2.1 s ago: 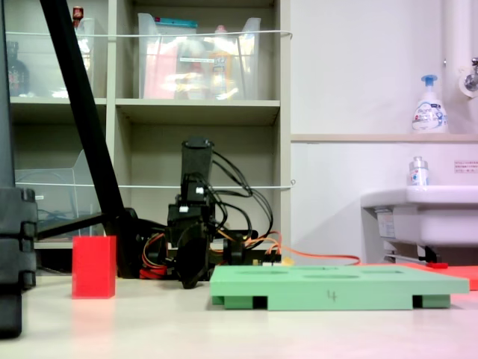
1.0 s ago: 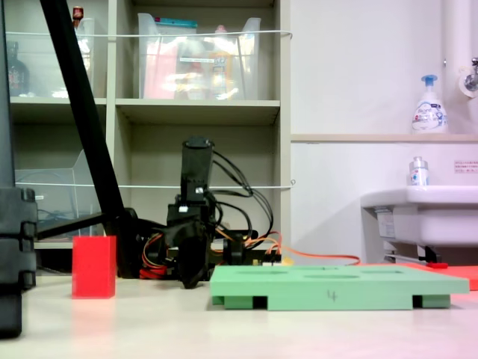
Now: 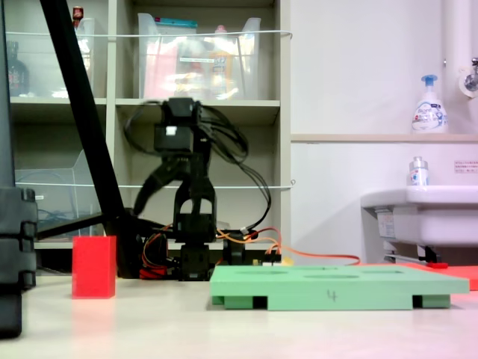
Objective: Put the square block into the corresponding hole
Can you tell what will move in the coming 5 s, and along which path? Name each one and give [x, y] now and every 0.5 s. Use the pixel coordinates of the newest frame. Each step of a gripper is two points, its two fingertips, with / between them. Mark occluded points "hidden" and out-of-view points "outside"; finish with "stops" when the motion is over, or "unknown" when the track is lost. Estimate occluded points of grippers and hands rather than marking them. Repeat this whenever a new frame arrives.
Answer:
red square block: [94, 267] [94, 267] [94, 267] [94, 267] [94, 267] [94, 267] [94, 267] [95, 266] [95, 263] [87, 261] [112, 203]
black robot gripper: [136, 214]/[195, 223] [73, 191]/[148, 223] [62, 199]/[139, 230] [58, 221]/[138, 250] [54, 237]/[133, 269] [50, 250]/[128, 281] [42, 255]/[121, 286] [48, 257]/[118, 281] [75, 259]/[121, 267] [67, 258]/[114, 266] [94, 198]/[140, 209]

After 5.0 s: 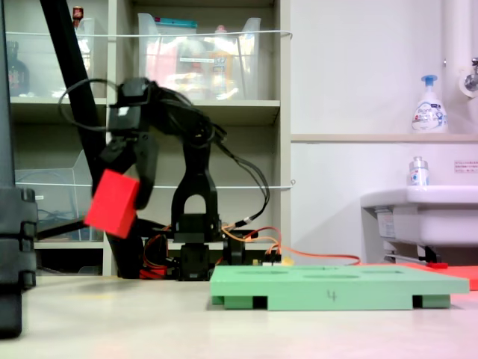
red square block: [112, 203] [218, 159] [302, 160] [341, 181] [352, 201] [365, 213] [376, 227] [380, 243] [383, 252] [385, 259] [385, 263]
black robot gripper: [94, 198]/[140, 209] [195, 163]/[241, 163] [278, 167]/[322, 161] [317, 189]/[360, 179] [327, 210]/[371, 199] [340, 222]/[384, 211] [350, 236]/[394, 224] [355, 251]/[400, 240] [359, 262]/[403, 251] [361, 270]/[406, 258] [358, 270]/[410, 258]

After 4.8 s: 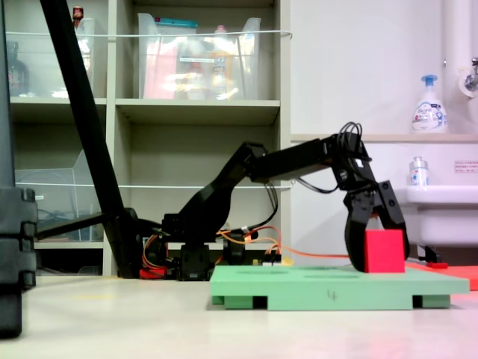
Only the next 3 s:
black robot gripper: [361, 271]/[406, 259] [353, 268]/[415, 258] [326, 260]/[418, 266] [301, 101]/[320, 84] [157, 30]/[162, 19] [190, 275]/[195, 276] [189, 287]/[193, 287]

